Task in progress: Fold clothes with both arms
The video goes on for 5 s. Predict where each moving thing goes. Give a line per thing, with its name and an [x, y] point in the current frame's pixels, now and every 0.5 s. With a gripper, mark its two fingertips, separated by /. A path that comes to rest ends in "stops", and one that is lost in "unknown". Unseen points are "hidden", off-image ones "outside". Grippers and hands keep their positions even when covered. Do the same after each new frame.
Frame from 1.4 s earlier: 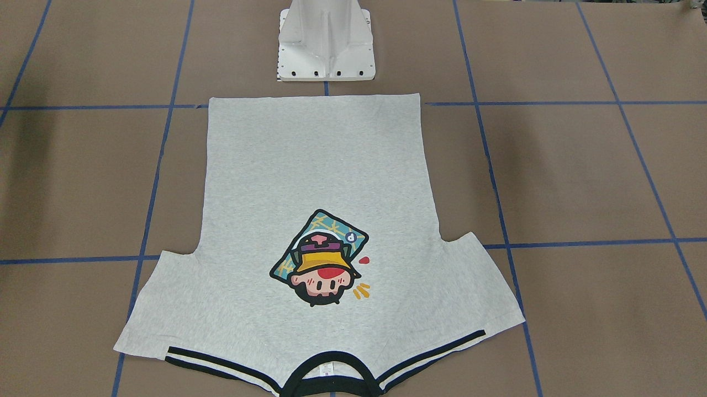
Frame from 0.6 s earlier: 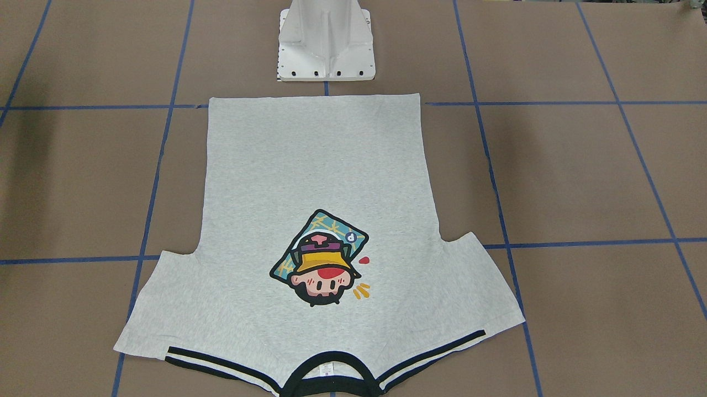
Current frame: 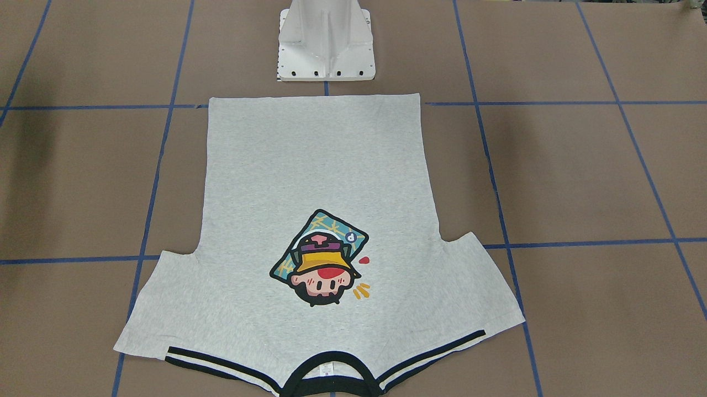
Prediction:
robot's right gripper: outside outside outside outside [33, 259]/outside [101, 312]/[61, 311] [124, 340]/[89, 339] [127, 352]/[97, 350] [127, 352]/[108, 351] [124, 354]/[123, 354] [177, 333]/[177, 333]

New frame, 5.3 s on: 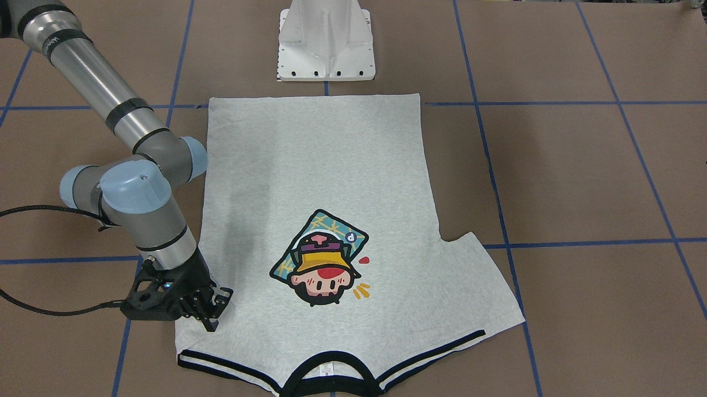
robot's left gripper: outside outside outside outside/[695, 173] [694, 217]/[649, 205] [620, 258]/[582, 253] [571, 291]/[536, 290] [540, 309]/[513, 310] [528, 313]/[511, 314] [522, 312]/[508, 313] [510, 314]/[510, 314]
robot's right gripper: [214, 328]/[214, 328] [236, 344]/[236, 344] [235, 348]/[234, 347] [239, 349]/[235, 349] [262, 343]/[226, 338] [250, 302]/[206, 299] [232, 286]/[190, 284] stops

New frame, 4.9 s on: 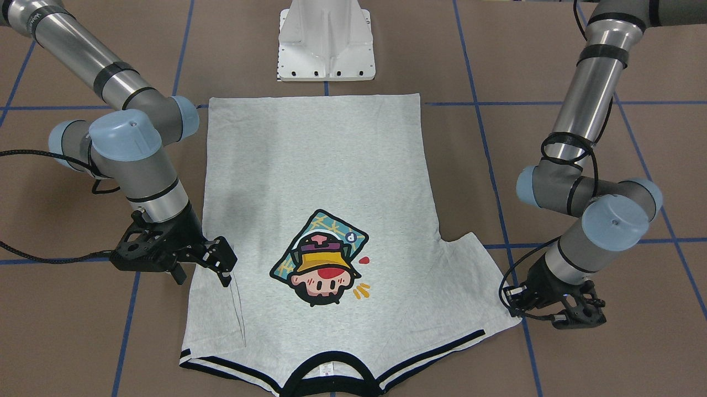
robot's left gripper: [513, 313]/[511, 313] [490, 316]/[490, 316] [435, 314]/[435, 314] [426, 325]/[426, 325] [424, 327]/[415, 328] [422, 297]/[392, 298] [428, 240]/[399, 237] [447, 202]/[419, 196] [451, 197]/[423, 191] stops
robot's right gripper: [227, 284]/[185, 282] [227, 284]/[185, 282] [224, 284]/[183, 282] [223, 284]/[182, 282] [224, 284]/[183, 282] [226, 273]/[185, 271] [234, 218]/[198, 215] [234, 163]/[202, 154] [231, 128]/[204, 116] [237, 112]/[212, 99] [235, 110]/[214, 95]

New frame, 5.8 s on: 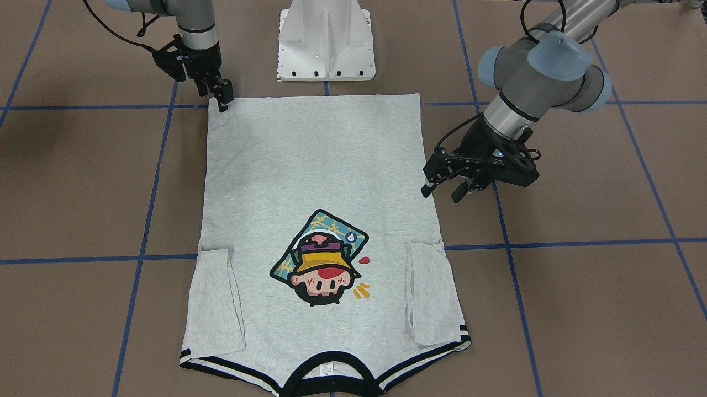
robot's left gripper: [452, 201]/[424, 196] [452, 201]/[424, 196] [452, 201]/[424, 196] [426, 181]/[398, 177] [425, 133]/[399, 134] [420, 105]/[397, 112] [422, 96]/[402, 105] [421, 92]/[402, 101] [421, 93]/[404, 101] [419, 97]/[408, 102] [414, 97]/[414, 98]
robot's right gripper: [224, 112]/[205, 97] [222, 110]/[206, 98] [216, 104]/[215, 103] [217, 100]/[216, 100] stops

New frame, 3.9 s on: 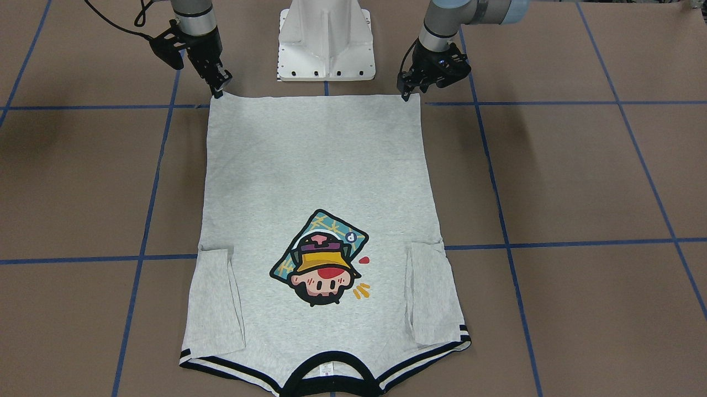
grey cartoon T-shirt: [323, 245] [324, 242] [325, 240] [326, 237] [327, 240] [328, 242] [329, 247] [330, 263] [331, 276] stops
robot's left gripper: [421, 93]/[403, 101] [421, 95]/[406, 102] [415, 99]/[414, 99] [419, 86]/[418, 86] [420, 72]/[419, 72] [424, 92]/[423, 92] [434, 150]/[434, 150] [462, 215]/[461, 216] [468, 252]/[467, 252] [469, 279]/[468, 279] [471, 291]/[470, 291]
robot's right gripper: [219, 98]/[218, 97] [219, 98]/[218, 97] [219, 97]/[218, 97] [218, 91]/[217, 90] [219, 80]/[219, 79] [216, 94]/[215, 93] [212, 141]/[211, 140] [191, 209]/[190, 208] [186, 270]/[185, 270] [199, 305]/[198, 304] [194, 316]/[193, 315]

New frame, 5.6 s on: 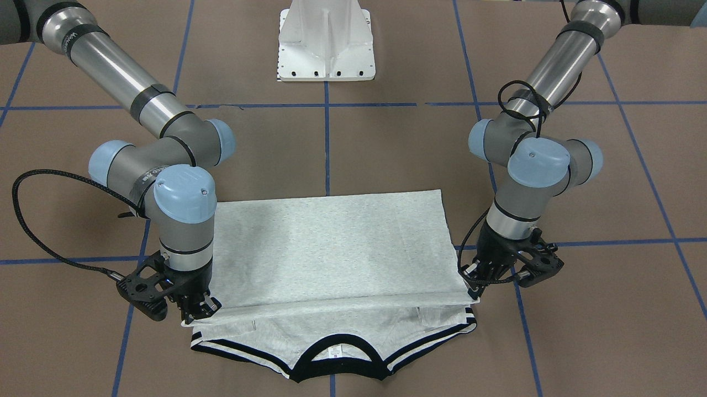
grey cartoon T-shirt: [331, 282] [332, 283] [333, 283] [333, 283] [333, 283] [333, 283] [333, 283] [332, 283] [331, 280] [314, 250] [295, 217]
robot's left gripper: [474, 296]/[473, 297] [472, 301]/[472, 301] [477, 303]/[474, 304] [491, 309]/[484, 312] [494, 307]/[482, 312] [494, 306]/[481, 310] [493, 304]/[479, 309] [491, 304]/[478, 309] [490, 304]/[476, 309] [480, 296]/[466, 300] [456, 239]/[442, 240]
robot's right gripper: [190, 319]/[189, 318] [191, 319]/[190, 318] [192, 320]/[188, 318] [199, 323]/[183, 311] [210, 263]/[188, 251] [225, 221]/[205, 208] [225, 221]/[206, 207] [223, 220]/[208, 208] [218, 210]/[218, 210] [216, 167]/[216, 167] [227, 84]/[227, 84]

